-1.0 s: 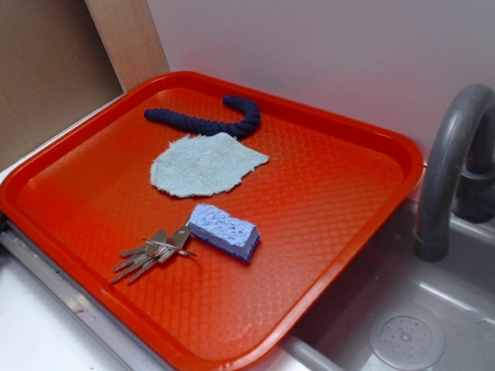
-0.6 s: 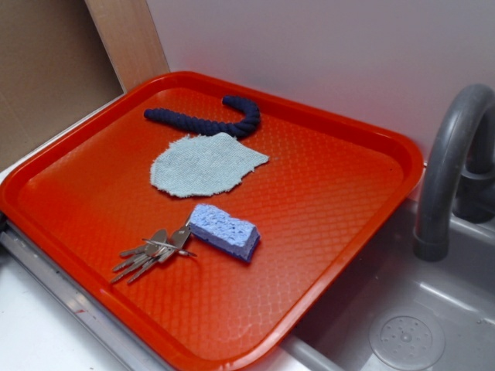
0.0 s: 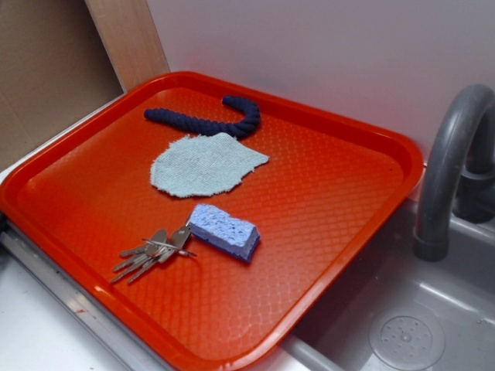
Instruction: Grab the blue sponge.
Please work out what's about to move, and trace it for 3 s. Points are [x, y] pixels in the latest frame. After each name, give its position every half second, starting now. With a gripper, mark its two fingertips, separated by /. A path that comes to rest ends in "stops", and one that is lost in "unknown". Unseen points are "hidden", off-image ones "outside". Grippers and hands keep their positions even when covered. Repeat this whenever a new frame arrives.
blue sponge: [224, 232] [224, 232] [224, 232] [224, 232] [224, 232] [222, 234] [179, 185]
robot's right gripper: outside [85, 44]/[43, 85] [175, 109]/[126, 147] [217, 178]/[169, 214] [240, 210]/[199, 246] [248, 225]/[217, 258] [211, 196]/[189, 228]

